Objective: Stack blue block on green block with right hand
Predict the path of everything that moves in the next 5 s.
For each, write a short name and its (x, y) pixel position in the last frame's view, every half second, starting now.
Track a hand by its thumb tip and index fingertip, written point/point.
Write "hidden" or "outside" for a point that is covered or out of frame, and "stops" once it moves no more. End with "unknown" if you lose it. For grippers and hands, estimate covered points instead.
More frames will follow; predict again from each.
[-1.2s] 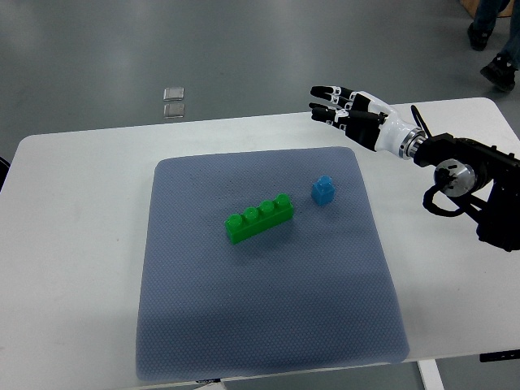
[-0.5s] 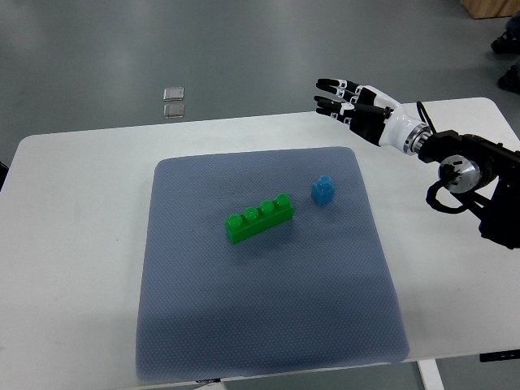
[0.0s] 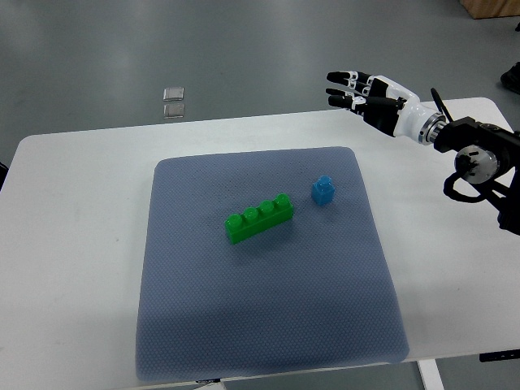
blue block: (323, 191) (323, 191) (323, 191) (323, 191) (323, 191) (323, 190) (323, 190) (323, 190) (300, 182) (276, 188) (268, 197)
right robot hand: (353, 102)/(327, 76) (347, 136)/(321, 111) (341, 171)/(315, 146) (335, 199)/(310, 174) (331, 197)/(309, 177) (327, 195)/(308, 180) (325, 195)/(308, 183) (324, 196)/(309, 184) (302, 188)/(287, 177) (279, 194)/(261, 185) (271, 203)/(253, 195)

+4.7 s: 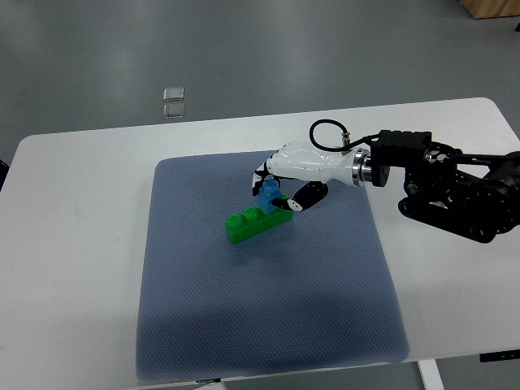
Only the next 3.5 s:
right robot hand: (272, 202)/(253, 194) (271, 204)/(252, 196) (272, 209)/(254, 202) (274, 213)/(252, 203) (275, 216)/(249, 200) (276, 219)/(246, 196) (297, 190)/(269, 166) (323, 153)/(298, 128)

